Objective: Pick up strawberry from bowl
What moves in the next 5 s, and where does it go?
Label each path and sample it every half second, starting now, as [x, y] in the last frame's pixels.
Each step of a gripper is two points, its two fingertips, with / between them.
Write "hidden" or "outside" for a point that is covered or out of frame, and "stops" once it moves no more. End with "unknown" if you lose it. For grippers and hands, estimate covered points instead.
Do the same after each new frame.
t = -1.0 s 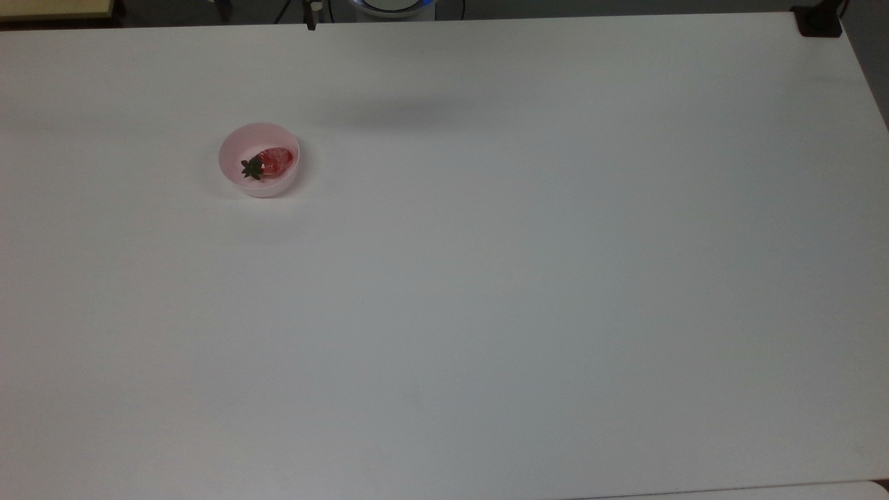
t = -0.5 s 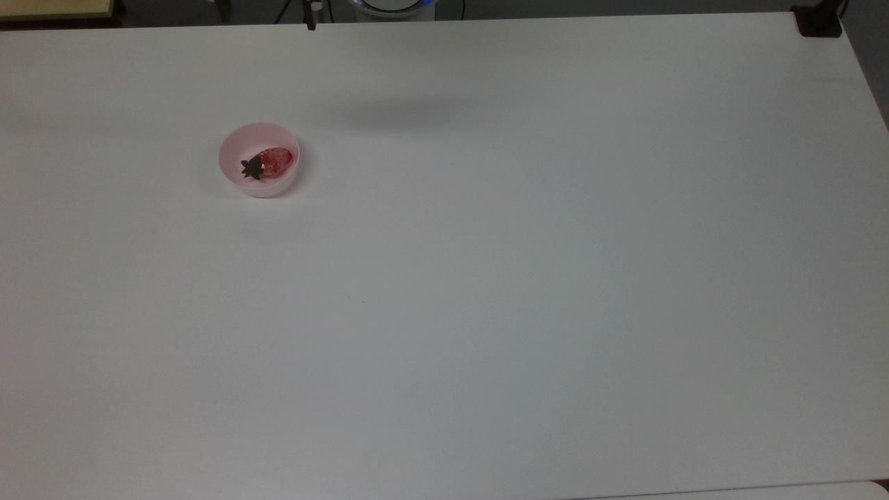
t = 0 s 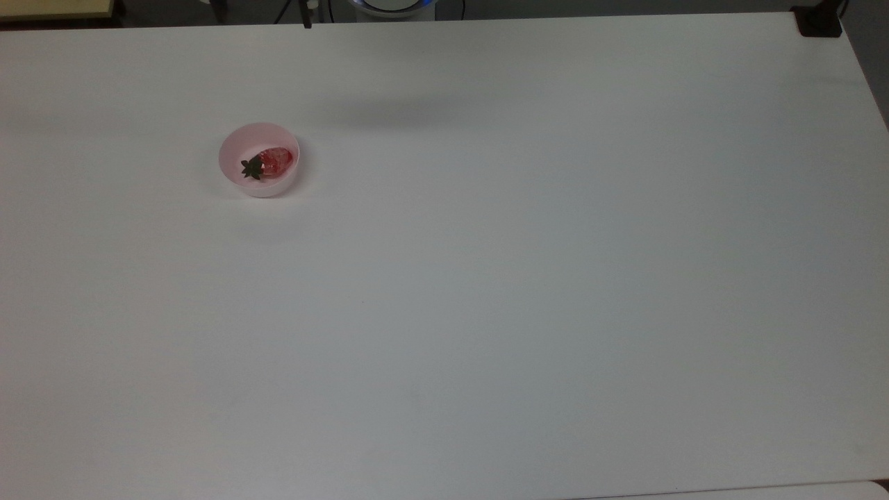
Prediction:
red strawberry with green leaves: [268, 164] [268, 164] [268, 164] [268, 164] [268, 164] [268, 164] [265, 162] [245, 161] [153, 171] [110, 235] [117, 256]
gripper: [223, 21]/[302, 25] [184, 48]/[255, 53] [223, 123]/[267, 133] [232, 148]/[272, 160] [246, 155]/[283, 167] [255, 167]/[291, 178] [266, 167]/[289, 174] [248, 165]/[272, 172] [151, 172]/[176, 179] [111, 237]/[135, 245] [102, 238]/[142, 251]

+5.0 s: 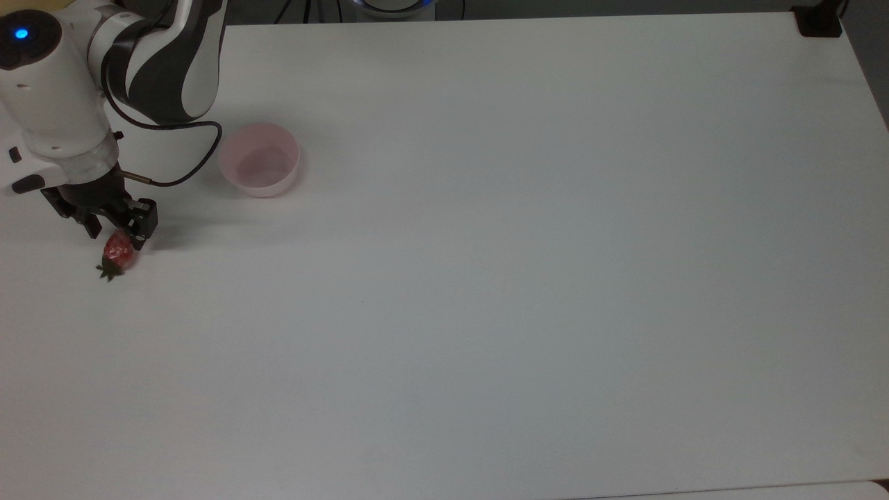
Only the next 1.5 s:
gripper: [102, 238]/[142, 251] [75, 204]/[133, 227] [161, 54]/[226, 79] [278, 33]/[355, 44]

